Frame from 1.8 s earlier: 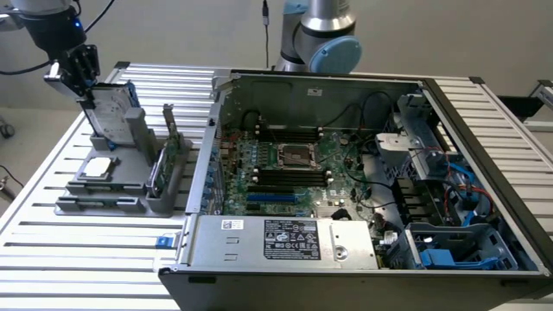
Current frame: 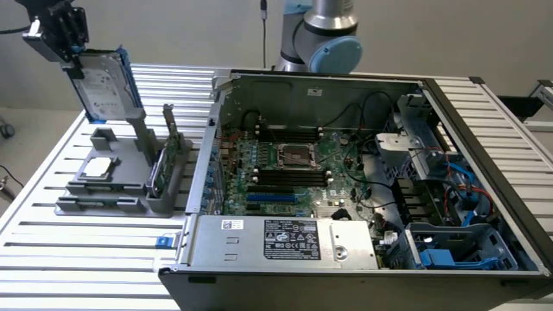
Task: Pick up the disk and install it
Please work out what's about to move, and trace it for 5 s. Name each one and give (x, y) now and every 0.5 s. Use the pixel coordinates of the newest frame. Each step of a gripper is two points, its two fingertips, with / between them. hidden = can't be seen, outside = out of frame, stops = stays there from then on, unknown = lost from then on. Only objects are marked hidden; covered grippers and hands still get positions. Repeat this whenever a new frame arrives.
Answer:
hard disk in blue caddy: (105, 86) (103, 77) (107, 66) (113, 55) (118, 45) (127, 34) (137, 25) (149, 21) (162, 19) (177, 18) (191, 18)
gripper: (85, 72)/(80, 79) (82, 61)/(77, 68) (85, 50)/(79, 56) (90, 38)/(84, 44) (96, 25)/(90, 31) (103, 12)/(97, 18) outside/(107, 5) outside outside outside outside

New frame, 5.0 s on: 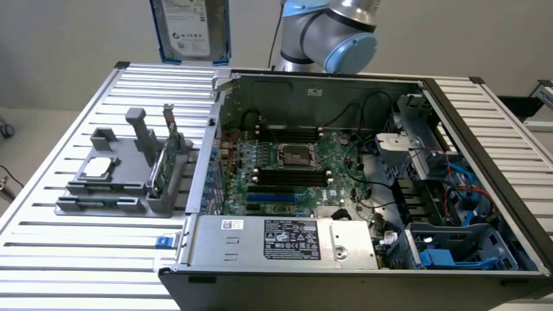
hard disk in blue caddy: (191, 18) (206, 19) (220, 19) (236, 21) (251, 22) (267, 24) (282, 27) (294, 31) (305, 35) (316, 40) (327, 44)
gripper: outside outside outside outside outside/(230, 1) outside/(246, 4) (262, 2)/(262, 8) (275, 6)/(275, 12) (284, 11)/(285, 18) (294, 16)/(296, 23) (304, 22)/(307, 29)

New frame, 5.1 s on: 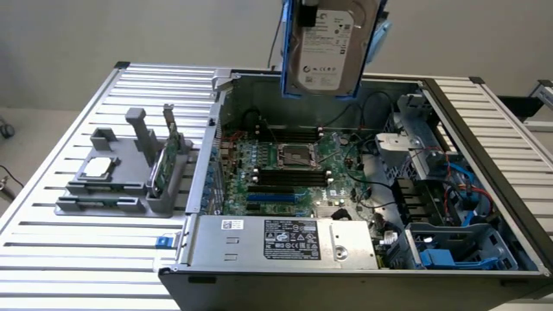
hard disk in blue caddy: (330, 46) (342, 51) (355, 57) (368, 63) (383, 70) (397, 77) (414, 86) (430, 95) (446, 106) (461, 117) (477, 128)
gripper: (306, 23)/(309, 30) (317, 29)/(320, 37) (328, 35)/(331, 43) (340, 42)/(344, 51) (353, 49)/(358, 59) (367, 57)/(373, 67) (381, 66)/(388, 77) (397, 75)/(405, 88) (413, 86)/(422, 99) (430, 96)/(441, 110) (447, 107)/(459, 122)

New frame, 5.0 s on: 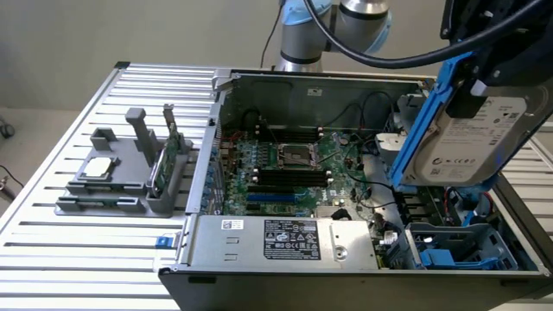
hard disk in blue caddy: (477, 128) (489, 139) (501, 150) (507, 160) (510, 168) (504, 175) (499, 182) (493, 188) (489, 193) (486, 196) (485, 197)
gripper: (447, 107)/(459, 122) (460, 117)/(474, 134) (474, 127)/(488, 144) (484, 137)/(499, 155) (490, 144)/(505, 162) (488, 152)/(503, 170) (483, 159)/(497, 177) (478, 165)/(491, 183) (476, 171)/(488, 188) stops

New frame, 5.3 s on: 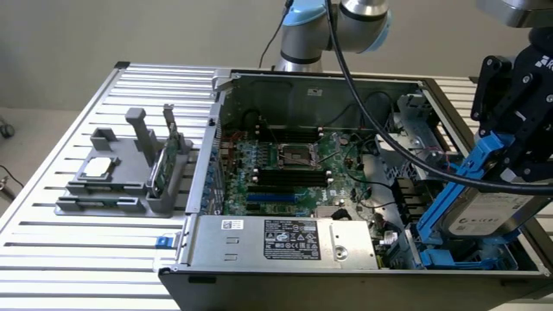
hard disk in blue caddy: (485, 198) (485, 198) (484, 200) (482, 201) (481, 202) (479, 202) (478, 203) (476, 204) (475, 205) stops
gripper: (473, 174)/(485, 192) (472, 174)/(484, 192) (472, 175)/(484, 193) (471, 176)/(482, 194) (469, 178)/(480, 195) (467, 178)/(478, 195) (466, 178)/(477, 196) (464, 180)/(475, 197) (463, 181)/(473, 199) (461, 183)/(472, 200) (459, 185)/(470, 202)

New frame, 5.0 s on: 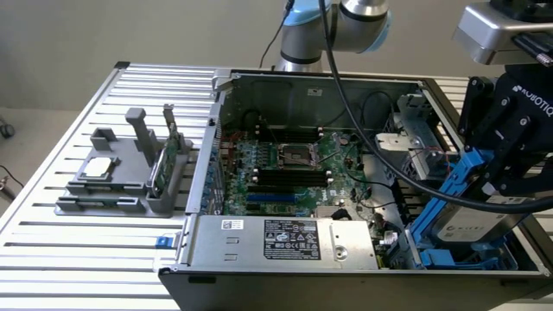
hard disk in blue caddy: (472, 208) (470, 210) (467, 213) (464, 217) (462, 220) (460, 223) (458, 226) (456, 231) (452, 237) (446, 248) (444, 251)
gripper: (459, 185)/(470, 202) (457, 187)/(467, 204) (454, 190)/(463, 207) (451, 192)/(460, 210) (448, 195)/(457, 212) (445, 198)/(454, 215) (444, 201)/(452, 217) (442, 203)/(450, 219) (441, 203)/(450, 223) stops

